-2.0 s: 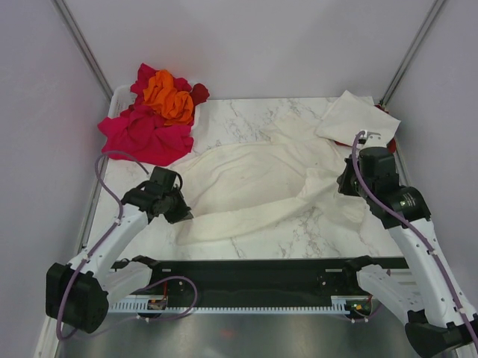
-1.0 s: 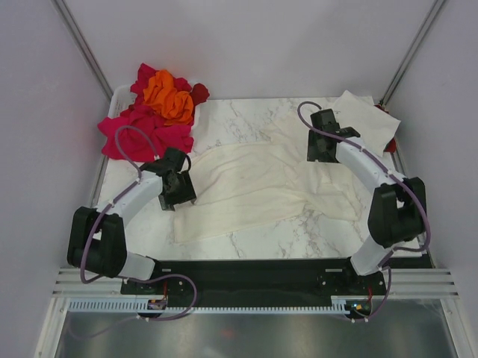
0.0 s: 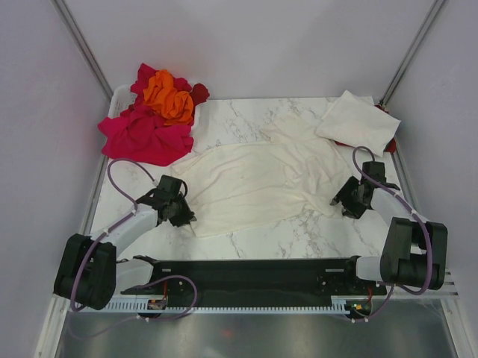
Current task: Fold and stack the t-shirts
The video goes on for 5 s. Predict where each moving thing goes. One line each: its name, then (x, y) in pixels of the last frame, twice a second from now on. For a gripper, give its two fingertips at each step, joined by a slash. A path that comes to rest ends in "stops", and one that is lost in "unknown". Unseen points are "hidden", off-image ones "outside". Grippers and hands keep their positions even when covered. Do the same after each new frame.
cream t-shirt: (269, 181) (266, 180) (265, 180) (265, 179) (267, 180) (269, 183) (271, 184) (271, 188) (270, 192) (269, 196) (269, 197)
robot's left gripper: (191, 221)/(195, 219) (187, 219)/(187, 219) (184, 221)/(184, 221) (183, 221)/(183, 221) (187, 222)/(187, 222) (184, 215)/(199, 205) (202, 210)/(214, 206) (201, 219)/(214, 215) (208, 211)/(221, 208) (191, 223)/(209, 219) (199, 173)/(219, 171)
robot's right gripper: (331, 203)/(343, 213) (353, 196)/(364, 205) (344, 207)/(352, 214) (351, 206)/(351, 206) (369, 200)/(369, 200) (351, 173)/(370, 189) (318, 189)/(319, 189) (316, 199)/(319, 201) (313, 217)/(318, 221) (315, 202)/(326, 208) (300, 148)/(321, 156)

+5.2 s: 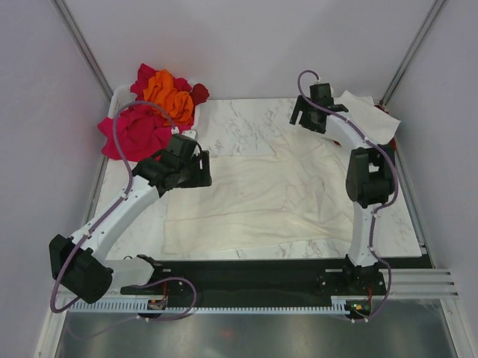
cream t-shirt: (269, 197) (269, 197) (268, 198) (267, 199) (266, 200) (266, 199) (266, 199) (264, 203) (262, 210) stops
robot's left gripper: (191, 181)/(211, 180) (184, 194)/(203, 193) (173, 172)/(187, 168) (174, 174)/(187, 170) (176, 179)/(187, 175) (178, 177)/(185, 175) (181, 173)/(181, 173) (174, 165)/(174, 165) (168, 183)/(168, 183) (162, 200)/(172, 197) (171, 188)/(183, 184)
robot's right gripper: (294, 123)/(313, 129) (298, 130)/(303, 130) (301, 137)/(301, 137) (305, 135)/(305, 135) (309, 141)/(309, 141) (310, 141)/(310, 141) (311, 142)/(311, 142) (331, 155)/(331, 155) (338, 180)/(338, 180) (332, 189)/(354, 203) (314, 192)/(334, 204)

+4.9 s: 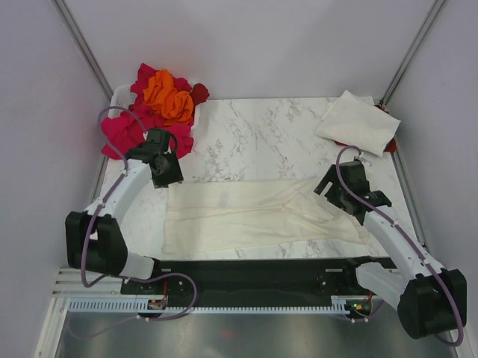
cream t-shirt: (262, 212) (260, 208) (260, 192) (254, 190) (249, 189) (249, 189) (249, 189) (249, 189) (249, 189) (249, 189) (250, 180)
robot's left gripper: (168, 185)/(180, 182) (186, 199)/(194, 197) (212, 235)/(220, 233) (239, 246)/(249, 244) (242, 221)/(252, 219) (202, 206)/(214, 204) (198, 242)/(209, 240) (201, 258)/(210, 255) (206, 258)/(212, 255) (211, 256)/(211, 256) (222, 238)/(222, 238)
robot's right gripper: (317, 189)/(337, 202) (303, 182)/(322, 194) (270, 123)/(287, 131) (233, 119)/(245, 124) (259, 91)/(276, 94) (280, 138)/(300, 144) (292, 207)/(315, 210) (290, 250)/(309, 254) (278, 263)/(288, 265) (284, 263)/(284, 263) (280, 238)/(280, 238)

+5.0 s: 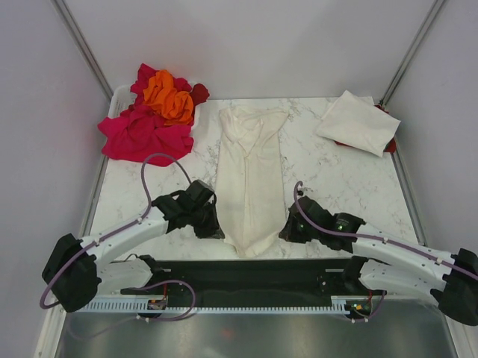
cream t-shirt: (250, 179) (251, 163) (250, 158) (251, 154) stops
robot's left gripper: (223, 236)/(223, 236) (223, 189)/(223, 189) (222, 168)/(222, 168) (224, 160)/(224, 160) (216, 138)/(231, 134) (227, 176)/(237, 175) (223, 188)/(233, 187) (213, 188)/(227, 186) (202, 200)/(220, 197) (202, 198)/(219, 194) (215, 193)/(217, 192)
robot's right gripper: (281, 235)/(281, 235) (281, 187)/(281, 187) (282, 169)/(282, 169) (279, 160)/(279, 160) (277, 139)/(294, 143) (259, 169)/(261, 169) (256, 163)/(258, 163) (267, 140)/(283, 142) (276, 198)/(293, 201) (271, 192)/(285, 196) (274, 196)/(278, 197)

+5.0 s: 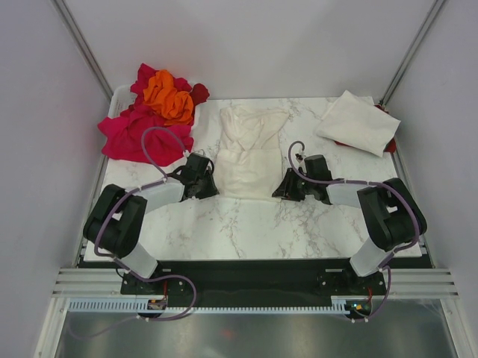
cream t-shirt: (250, 153) (253, 166) (255, 178) (255, 176) (254, 169) (252, 165) (252, 165) (252, 165) (252, 165) (250, 166) (245, 169)
robot's left gripper: (213, 193)/(217, 192) (217, 198)/(217, 198) (222, 217)/(222, 217) (223, 181)/(223, 181) (222, 146)/(222, 146) (217, 126)/(234, 121) (179, 53)/(199, 51) (111, 58)/(121, 68) (74, 55)/(84, 59) (71, 53)/(81, 54) (80, 51)/(90, 50)
robot's right gripper: (274, 196)/(279, 197) (279, 202)/(279, 202) (295, 217)/(295, 217) (295, 181)/(295, 181) (286, 149)/(286, 149) (290, 132)/(313, 137) (284, 164)/(304, 169) (282, 170)/(302, 175) (276, 157)/(295, 162) (274, 147)/(286, 151) (269, 156)/(270, 157)

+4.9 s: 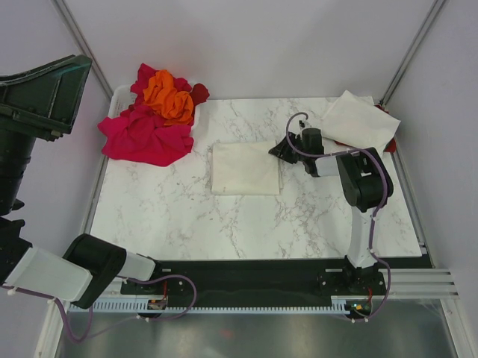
cream t-shirt: (246, 169) (245, 170) (266, 153) (287, 127) (316, 109) (354, 121) (355, 122) (350, 126) stops
robot's left gripper: (77, 52)/(87, 51) (77, 54)/(86, 54) (123, 101)/(145, 89) (180, 180)/(200, 175) (185, 193)/(204, 190) (187, 191)/(205, 188) (187, 191)/(205, 188) (189, 191)/(206, 188) stops
robot's right gripper: (270, 153)/(275, 155) (268, 158)/(268, 158) (284, 129)/(284, 129) (295, 101)/(295, 101) (332, 80)/(332, 80) (389, 107)/(389, 107) (390, 110)/(390, 110) (378, 121)/(385, 133) (406, 115)/(418, 133) (370, 151)/(380, 167) (367, 150)/(374, 162)

